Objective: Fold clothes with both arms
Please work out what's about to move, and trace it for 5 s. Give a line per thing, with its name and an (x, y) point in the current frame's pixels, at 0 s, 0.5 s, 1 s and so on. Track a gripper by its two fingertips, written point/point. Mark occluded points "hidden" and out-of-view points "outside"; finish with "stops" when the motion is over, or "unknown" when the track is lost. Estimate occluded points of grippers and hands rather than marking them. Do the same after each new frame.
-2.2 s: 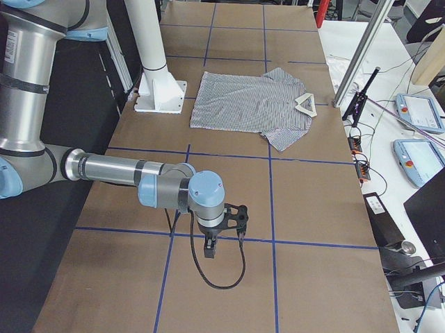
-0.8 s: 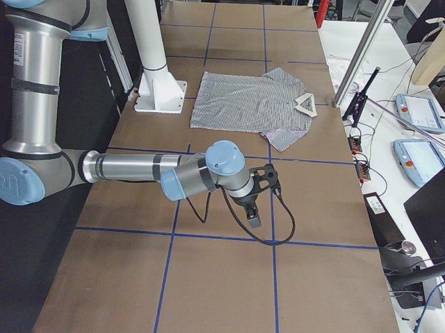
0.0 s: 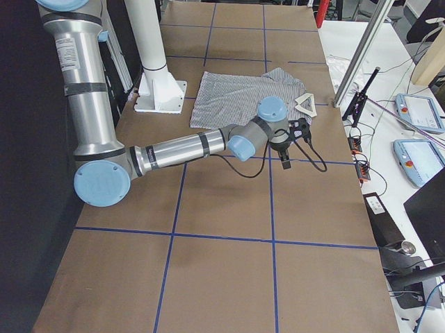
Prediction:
robot's right gripper: (282, 146)/(287, 165) (290, 126)/(291, 142) (288, 135)/(287, 145) (283, 141)/(282, 151) (281, 144)/(280, 153) (281, 146)/(281, 151) (286, 140)/(286, 140) (286, 120)/(286, 120) (285, 108)/(285, 108) (286, 106)/(284, 110) (290, 100)/(288, 110)

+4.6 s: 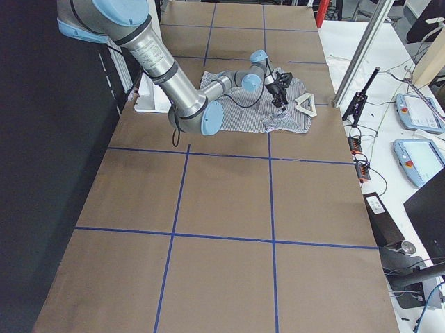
robot's left gripper: outside (278, 1)/(270, 6) (286, 22)/(280, 26) (289, 39)/(286, 44) (283, 56)/(283, 61) (281, 64)/(281, 70) (281, 67)/(281, 70) stops
robot's right gripper: (287, 105)/(284, 110) (291, 99)/(289, 110) (297, 103)/(298, 115) (298, 125)/(303, 141) (292, 139)/(297, 156) (292, 141)/(297, 158) stops

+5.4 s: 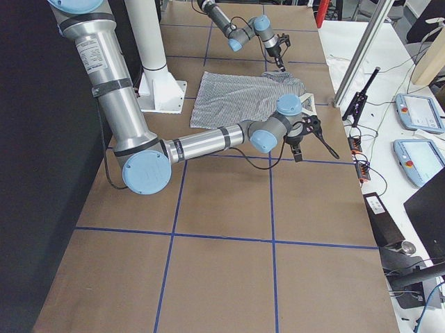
robot's left gripper: (283, 73)/(283, 73) (280, 84)/(280, 84) (276, 85)/(277, 91) (270, 76)/(269, 85) (251, 67)/(247, 73) (231, 67)/(226, 73) (213, 72)/(211, 76) (209, 72)/(208, 76) (206, 73)/(205, 77) stops
robot's right gripper: (292, 143)/(297, 160) (292, 143)/(297, 160) (292, 142)/(298, 159) (287, 128)/(290, 145) (246, 115)/(246, 131) (212, 113)/(208, 127) (204, 113)/(200, 125) stops

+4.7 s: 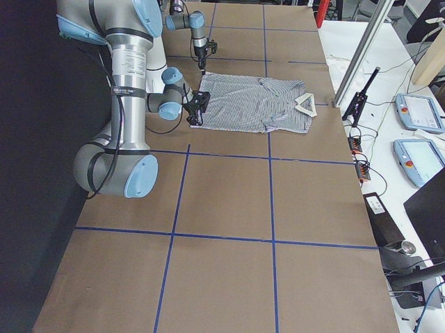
robot's left gripper: (204, 76)/(204, 76) (204, 76)/(204, 76) (204, 75)/(204, 76) (203, 76)/(203, 76) (203, 76)/(203, 76) (203, 76)/(203, 76) (203, 74)/(203, 74) (198, 51)/(197, 51) (211, 45)/(211, 45) (242, 42)/(242, 43) (261, 52)/(261, 52)
robot's right gripper: (204, 113)/(200, 125) (203, 112)/(199, 123) (200, 115)/(196, 122) (199, 120)/(196, 127) (197, 122)/(194, 129) (196, 124)/(194, 126) (196, 121)/(196, 121) (188, 102)/(188, 102) (195, 94)/(195, 95) (226, 94)/(226, 94) (258, 100)/(258, 100)

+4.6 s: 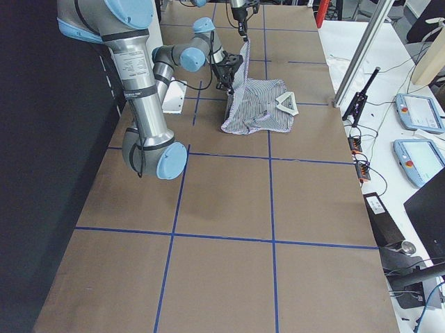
robot's left gripper: (246, 43)/(246, 43) (263, 54)/(263, 54) (273, 67)/(273, 67) (277, 75)/(277, 75) (277, 74)/(276, 77) (270, 64)/(266, 71) (247, 67)/(243, 73) (236, 77)/(235, 80) stops
robot's right gripper: (232, 94)/(232, 94) (262, 102)/(262, 102) (279, 115)/(279, 115) (283, 126)/(283, 126) (284, 128)/(284, 129) (288, 125)/(286, 134) (286, 123)/(284, 136) stops

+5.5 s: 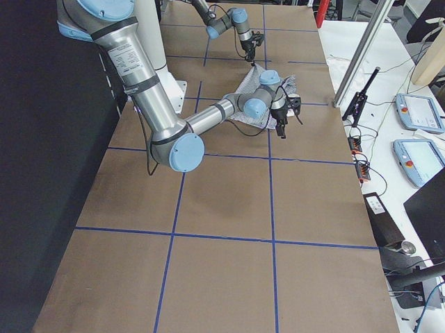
striped polo shirt: (263, 99) (272, 85) (278, 82) (280, 81) (280, 81) (280, 82) (279, 86) (276, 92) (274, 97) (272, 99) (270, 100)
robot's left gripper: (253, 68)/(253, 68) (289, 58)/(288, 59) (302, 56)/(301, 57) (303, 47)/(299, 56) (303, 45)/(298, 55) (302, 45)/(298, 55) (302, 45)/(297, 55) (301, 45)/(296, 54) (301, 45)/(295, 55) stops
robot's right gripper: (286, 125)/(284, 138) (286, 123)/(284, 136) (285, 117)/(282, 131) (286, 102)/(281, 111) (285, 94)/(280, 102) (281, 95)/(277, 102) (279, 100)/(278, 101) (275, 103)/(274, 104) (258, 117)/(258, 118) (253, 119)/(251, 122) (248, 105)/(245, 117)

